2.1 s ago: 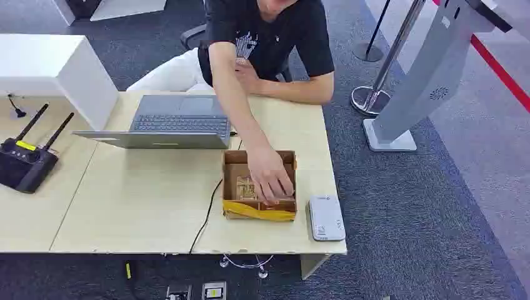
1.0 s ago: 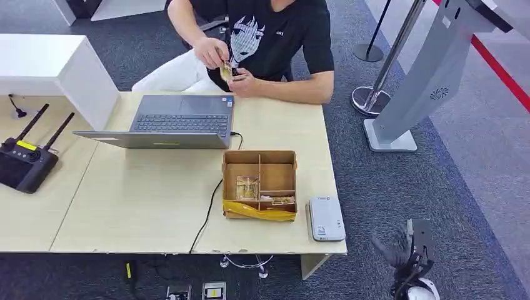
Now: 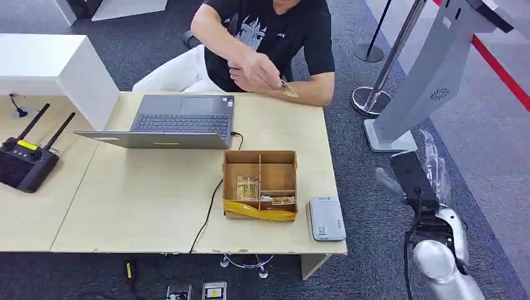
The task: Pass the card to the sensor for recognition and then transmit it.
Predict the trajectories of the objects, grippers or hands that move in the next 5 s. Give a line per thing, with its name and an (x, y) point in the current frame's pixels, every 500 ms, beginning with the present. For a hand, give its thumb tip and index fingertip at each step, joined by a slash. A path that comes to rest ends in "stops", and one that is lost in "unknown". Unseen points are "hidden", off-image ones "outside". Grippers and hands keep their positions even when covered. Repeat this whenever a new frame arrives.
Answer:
yellow printed card: (288, 89) (313, 88) (339, 87) (342, 102) (340, 121) (334, 121) (333, 118) (351, 146) (359, 172) (353, 192) (349, 205)
human hand on the left: (279, 81)/(282, 85) (300, 80)/(300, 85) (321, 78)/(318, 85) (327, 92)/(322, 97) (328, 109)/(322, 114) (321, 110)/(316, 116) (317, 99)/(314, 113) (273, 70)/(271, 80) (246, 53)/(246, 61) (247, 55)/(247, 63) (248, 56)/(249, 65)
human hand on the right: (235, 63)/(229, 66) (239, 60)/(231, 63) (243, 57)/(232, 60) (243, 58)/(231, 62) (242, 61)/(229, 65) (242, 61)/(229, 66) (240, 61)/(229, 66) (248, 50)/(236, 55) (253, 44)/(240, 48) stops
robot hand: (378, 170)/(423, 131) (378, 157)/(426, 93) (377, 144)/(429, 55) (357, 135)/(402, 55) (331, 128)/(368, 64) (331, 128)/(348, 77) (337, 121)/(345, 104) (356, 151)/(353, 138) (364, 177)/(354, 167) (354, 197)/(346, 189) (345, 211)/(338, 204)

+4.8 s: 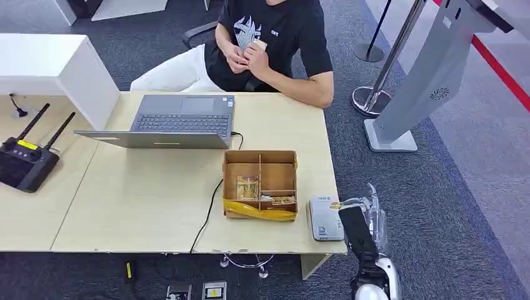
yellow printed card: (349, 205) hidden hidden (320, 183) (326, 144) (334, 118) (315, 108) (279, 97) (243, 87) (235, 85) (236, 85)
human hand on the left: (247, 56)/(248, 65) (250, 56)/(252, 65) (253, 56)/(256, 65) (249, 55)/(250, 66) (291, 93)/(288, 105) (319, 109)/(316, 120) (307, 99)/(303, 109) (278, 88)/(274, 96) (250, 76)/(244, 83) (242, 74)/(237, 81) (221, 81)/(214, 92)
human hand on the right: (254, 44)/(243, 50) (255, 42)/(245, 48) (257, 41)/(247, 47) (249, 47)/(238, 51) (247, 52)/(237, 57) (246, 53)/(236, 58) (245, 58)/(235, 63) (243, 67)/(232, 71) (241, 77)/(230, 80) stops
robot hand: (349, 210)/(340, 203) (341, 213)/(335, 206) (333, 216)/(330, 208) (322, 192)/(317, 185) (327, 149)/(320, 141) (336, 126)/(334, 113) (333, 141)/(337, 118) (321, 170)/(330, 136) (310, 199)/(323, 155) (299, 207)/(313, 158) (292, 203)/(305, 156)

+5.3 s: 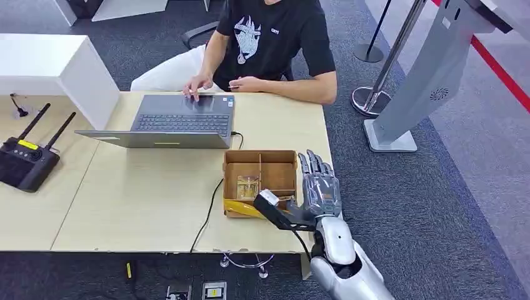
yellow printed card: (282, 201) (282, 201) (282, 201) (282, 201) (282, 201) (282, 201) (280, 195) (277, 189) (279, 176) (293, 150) (313, 128)
human hand on the left: (206, 86)/(197, 100) (207, 89)/(199, 104) (205, 89)/(195, 99) (205, 91)/(195, 104) (205, 91)/(195, 102) (204, 91)/(195, 98) (217, 87)/(211, 94) (228, 84)/(224, 91) (239, 88)/(238, 98) (263, 101)/(266, 118) (303, 109)/(306, 126)
human hand on the right: (239, 79)/(229, 83) (239, 78)/(229, 82) (239, 78)/(229, 82) (239, 78)/(229, 82) (239, 78)/(229, 81) (240, 78)/(230, 81) (241, 78)/(231, 81) (242, 78)/(232, 81) (244, 75)/(234, 78) (244, 71)/(236, 75) (246, 66)/(237, 71)
robot hand: (289, 200)/(301, 154) (282, 206)/(296, 158) (272, 206)/(284, 158) (267, 205)/(275, 158) (270, 207)/(277, 161) (275, 208)/(283, 162) (277, 202)/(280, 176) (279, 196)/(278, 184) (284, 179)/(283, 167) (300, 153)/(296, 140) (320, 133)/(316, 119)

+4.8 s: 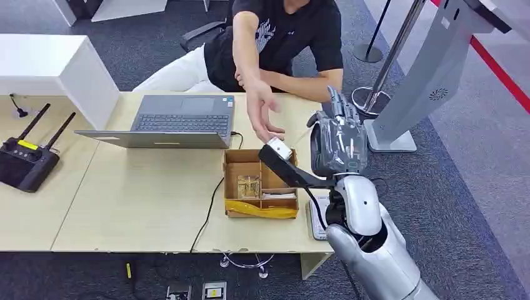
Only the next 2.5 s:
yellow printed card: (306, 133) (304, 107) (272, 63) (247, 68) hidden hidden
human hand on the left: (277, 110)/(284, 132) (304, 96)/(303, 108) (273, 64)/(267, 70) (245, 64)/(243, 71) (241, 70)/(233, 77) (245, 72)/(231, 79)
robot hand: (315, 138)/(309, 124) (319, 133)/(322, 109) (311, 140)/(331, 90) (368, 148)/(394, 101) (451, 255)/(478, 223) outside

